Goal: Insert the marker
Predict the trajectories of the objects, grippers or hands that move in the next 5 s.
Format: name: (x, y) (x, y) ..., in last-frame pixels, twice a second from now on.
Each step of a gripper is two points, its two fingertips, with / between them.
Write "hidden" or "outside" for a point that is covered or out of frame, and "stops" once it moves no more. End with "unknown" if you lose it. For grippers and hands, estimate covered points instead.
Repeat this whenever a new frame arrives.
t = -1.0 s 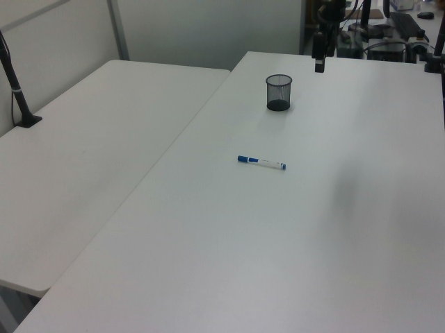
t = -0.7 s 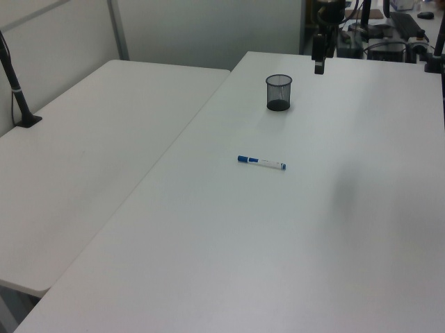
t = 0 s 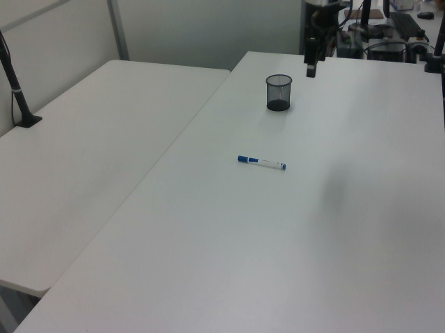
blue and white marker: (261, 162) (261, 162) (261, 162) (261, 162) (262, 162) (258, 149) (259, 106) (267, 64) (268, 55) (271, 64) (277, 85)
gripper: (320, 61)/(311, 76) (295, 88)/(286, 103) (269, 125)/(259, 139) (259, 149)/(251, 159) (256, 154)/(249, 163) (251, 154)/(249, 157) (249, 106)/(246, 108) (261, 57)/(257, 58) (263, 47)/(259, 49) (266, 56)/(263, 58) (272, 63)/(268, 65)

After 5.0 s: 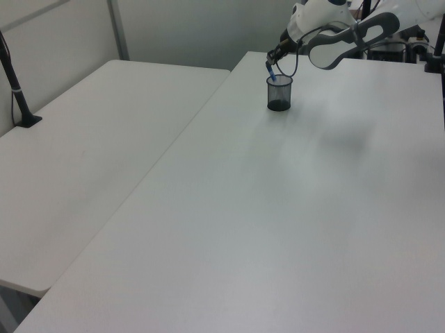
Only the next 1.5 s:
gripper: (272, 63)/(268, 65) (272, 62)/(261, 68) (265, 64)/(249, 76) (298, 59)/(285, 74)

